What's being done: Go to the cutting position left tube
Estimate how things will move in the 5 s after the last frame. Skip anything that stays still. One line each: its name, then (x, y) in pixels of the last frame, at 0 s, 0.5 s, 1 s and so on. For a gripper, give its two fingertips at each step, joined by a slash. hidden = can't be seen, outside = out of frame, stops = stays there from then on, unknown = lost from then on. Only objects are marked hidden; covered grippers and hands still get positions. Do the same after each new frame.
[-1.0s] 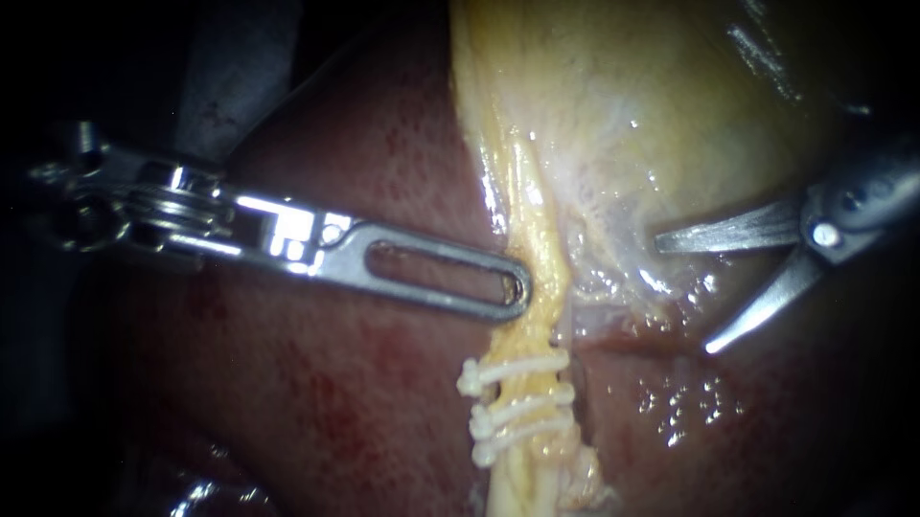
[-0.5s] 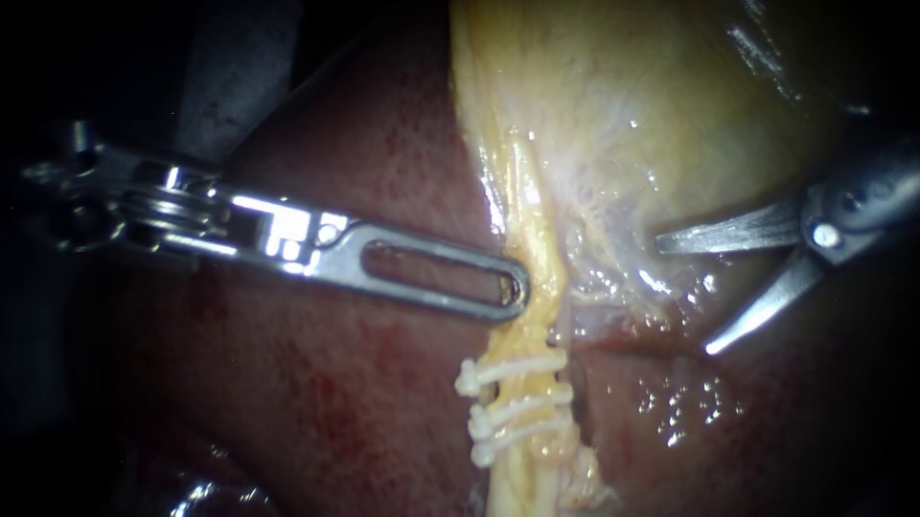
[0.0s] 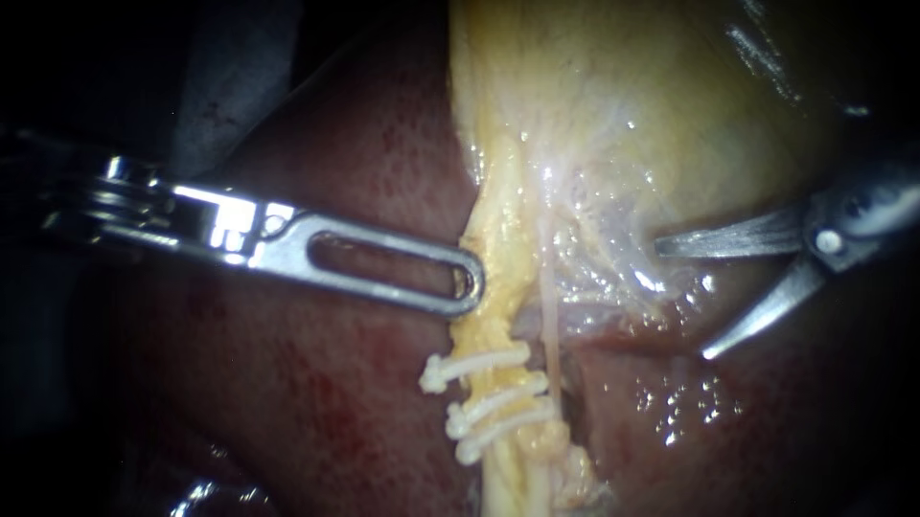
yellowish duct with white clips: (499, 356) (477, 355) (471, 354) stops
left gripper: (482, 286)/(473, 283) (451, 283)/(443, 280) (443, 283)/(435, 280) (439, 284)/(431, 281) (439, 286)/(430, 283) stops
right gripper: (654, 246)/(704, 356) (617, 240)/(648, 350) (566, 284)/(593, 386) (513, 317)/(532, 413) (478, 336)/(486, 430) (471, 347)/(466, 436) (464, 359)/(443, 434) (466, 371)/(438, 433) (469, 377)/(437, 430) (468, 376)/(435, 426) (463, 377)/(430, 428)

